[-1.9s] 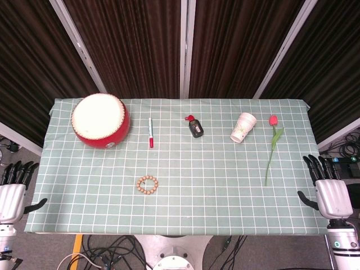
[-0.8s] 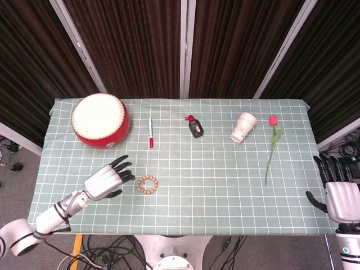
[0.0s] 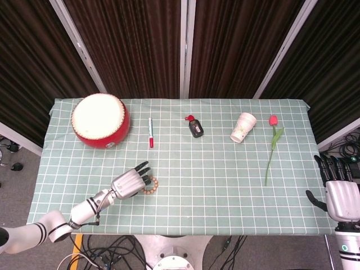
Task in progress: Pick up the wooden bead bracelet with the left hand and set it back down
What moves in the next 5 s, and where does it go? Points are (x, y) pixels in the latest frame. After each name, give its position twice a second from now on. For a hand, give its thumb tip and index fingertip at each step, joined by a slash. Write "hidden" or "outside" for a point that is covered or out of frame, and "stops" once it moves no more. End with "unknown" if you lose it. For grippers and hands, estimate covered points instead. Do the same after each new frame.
wooden bead bracelet: (147, 185) (147, 185) (145, 185) (147, 189) (147, 183) (144, 173) (144, 171) (142, 170) (138, 174) (137, 178) (130, 173)
left robot hand: (139, 192)/(150, 182) (141, 192)/(151, 183) (142, 192)/(149, 186) (145, 192)/(146, 187) (143, 183)/(141, 181) (139, 174)/(140, 175) (137, 170)/(141, 178) (138, 172)/(138, 178) (139, 173)/(134, 181) (139, 177)/(130, 184) (121, 156)/(128, 178)
right robot hand: (307, 191)/(315, 156) (308, 191)/(316, 156) (308, 191)/(318, 157) (310, 192)/(320, 157) (310, 192)/(321, 157) (309, 192)/(321, 156) (309, 191)/(321, 156) (311, 192)/(322, 157) (312, 193)/(322, 158) stops

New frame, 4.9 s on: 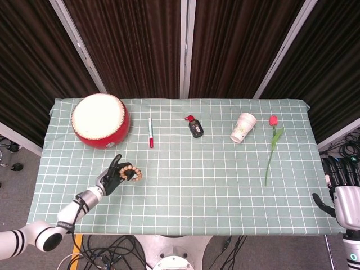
wooden bead bracelet: (131, 173) (127, 172) (125, 171) (125, 171) (126, 171) (130, 170) (134, 169) stops
left robot hand: (119, 155)/(128, 179) (126, 159)/(127, 176) (127, 160)/(124, 176) (127, 161)/(123, 178) (126, 161)/(125, 178) (127, 162)/(128, 179) (130, 165)/(131, 179) (131, 168)/(135, 179) (131, 168)/(138, 178) (131, 164)/(135, 179) (132, 165)/(131, 179)

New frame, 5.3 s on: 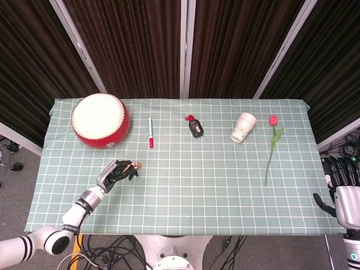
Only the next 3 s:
wooden bead bracelet: (132, 168) (132, 169) (132, 170) (134, 169) (134, 165) (136, 163) (143, 178)
left robot hand: (133, 168)/(130, 179) (131, 165)/(129, 180) (129, 163)/(129, 180) (130, 165)/(133, 179) (128, 167)/(136, 176) (130, 165)/(138, 173) (127, 172)/(129, 150)

